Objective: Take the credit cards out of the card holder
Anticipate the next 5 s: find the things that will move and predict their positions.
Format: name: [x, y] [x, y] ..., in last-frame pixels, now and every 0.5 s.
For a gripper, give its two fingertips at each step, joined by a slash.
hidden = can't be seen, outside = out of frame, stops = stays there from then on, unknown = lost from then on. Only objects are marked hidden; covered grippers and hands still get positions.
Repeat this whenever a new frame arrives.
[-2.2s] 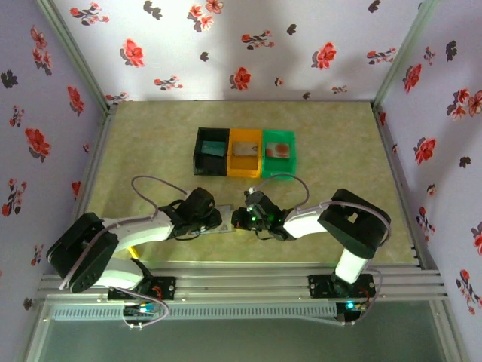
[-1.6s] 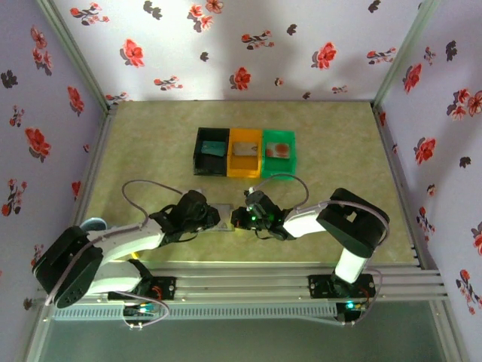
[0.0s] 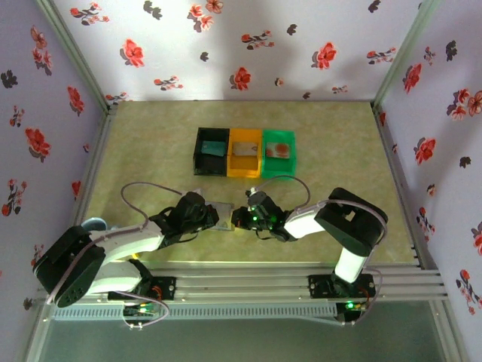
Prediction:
white patterned credit card: [221, 216] [221, 216] [221, 216] [219, 216] [217, 215] [214, 214] [210, 214] [203, 212] [198, 209] [205, 207] [217, 206]
robot's left gripper: [217, 215]/[218, 215] [217, 215]/[217, 215] [216, 214]/[217, 214] [214, 214]/[214, 214] [212, 213]/[212, 213] [209, 212]/[209, 212] [205, 211]/[206, 211] [201, 209]/[202, 209] [190, 207]/[191, 207] [198, 206]/[199, 206] [208, 207]/[208, 206]
robot's right gripper: [232, 218]/[232, 218] [232, 218]/[232, 218] [232, 218]/[232, 218] [232, 218]/[232, 218] [232, 218]/[232, 218] [232, 217]/[232, 217] [232, 217]/[233, 217] [234, 217]/[234, 217] [235, 218]/[239, 219] [227, 211]/[240, 211] [225, 213]/[234, 211]

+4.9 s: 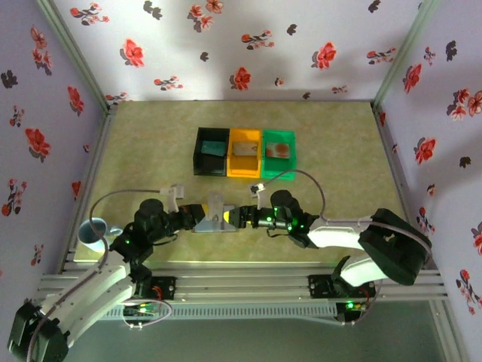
white patterned credit card: [215, 207] [221, 206] [225, 206] [228, 207] [232, 216] [235, 227] [234, 231] [233, 232] [232, 221] [232, 208] [233, 200]
robot's left gripper: [207, 207]/[207, 207] [213, 205]/[213, 205] [216, 205]/[216, 205] [216, 206]/[217, 206] [208, 200]/[219, 202] [221, 208]/[229, 210] [227, 221]/[230, 223] [228, 224]/[228, 224] [224, 214]/[224, 214] [225, 196]/[225, 196] [224, 190]/[224, 190]
robot's right gripper: [226, 214]/[236, 212] [224, 210]/[231, 207] [225, 207]/[227, 206] [227, 207]/[227, 207] [235, 216]/[235, 215] [235, 231]/[235, 230] [235, 233]/[235, 233] [235, 235]/[235, 235] [243, 218]/[249, 210] [251, 205]/[260, 200] [243, 200]/[247, 199]

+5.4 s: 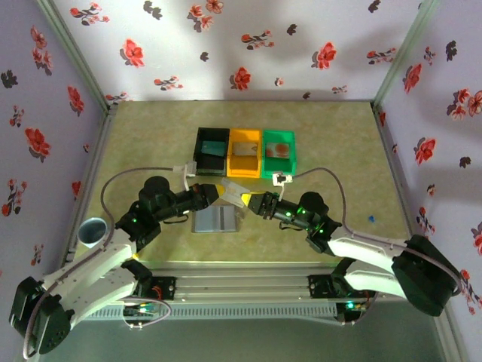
white patterned credit card: [234, 193] [234, 191] [252, 162] [251, 146] [249, 147] stops
robot's left gripper: [224, 189]/[224, 189] [220, 193]/[226, 190] [190, 186]/[210, 185] [168, 188]/[194, 188] [166, 190]/[192, 190] [166, 190]/[193, 191] [167, 190]/[193, 191] [171, 192]/[197, 193] [183, 215]/[207, 208] [175, 230]/[200, 220] [175, 240]/[201, 232]
robot's right gripper: [243, 196]/[245, 195] [246, 193]/[246, 193] [260, 164]/[261, 164] [253, 145]/[253, 145] [246, 143]/[246, 143] [246, 143]/[247, 143] [244, 137]/[250, 139] [248, 125]/[255, 127] [235, 197]/[242, 198] [227, 213]/[235, 214] [229, 214]/[238, 216]

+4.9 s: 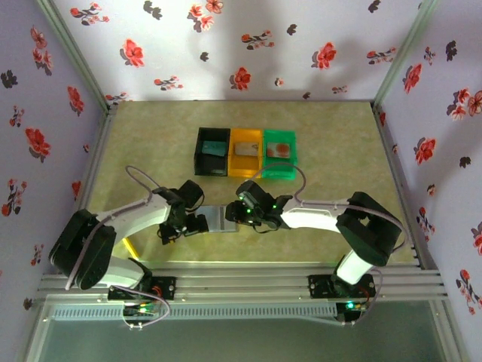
robot's right gripper: [228, 214]/[238, 216] [229, 218]/[238, 219] [229, 220]/[237, 221] [229, 221]/[235, 222] [225, 220]/[231, 221] [227, 218]/[234, 219] [231, 221]/[237, 221] [231, 222]/[236, 222] [229, 221]/[232, 222] [226, 220]/[229, 220] [215, 217]/[219, 218]

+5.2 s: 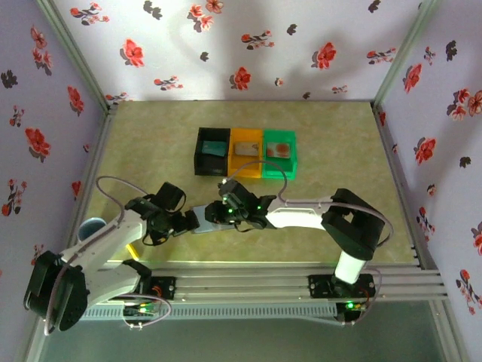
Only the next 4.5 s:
white patterned credit card: hidden [205, 218] [205, 218] [208, 218] [211, 216] [214, 215] [219, 210] [224, 203] stops
robot's left gripper: [167, 237]/[193, 226] [164, 238]/[190, 227] [168, 237]/[194, 226] [171, 240]/[197, 230] [171, 240]/[197, 230] [171, 240]/[197, 230] [172, 237]/[197, 227] [176, 215]/[200, 207] [189, 198]/[209, 193] [203, 198]/[216, 194]
robot's right gripper: [207, 215]/[212, 216] [209, 212]/[215, 212] [211, 214]/[216, 215] [212, 217]/[216, 217] [212, 218]/[213, 218] [220, 216]/[220, 216] [227, 205]/[227, 205] [233, 199]/[233, 199] [240, 199]/[240, 199] [237, 200]/[237, 200]

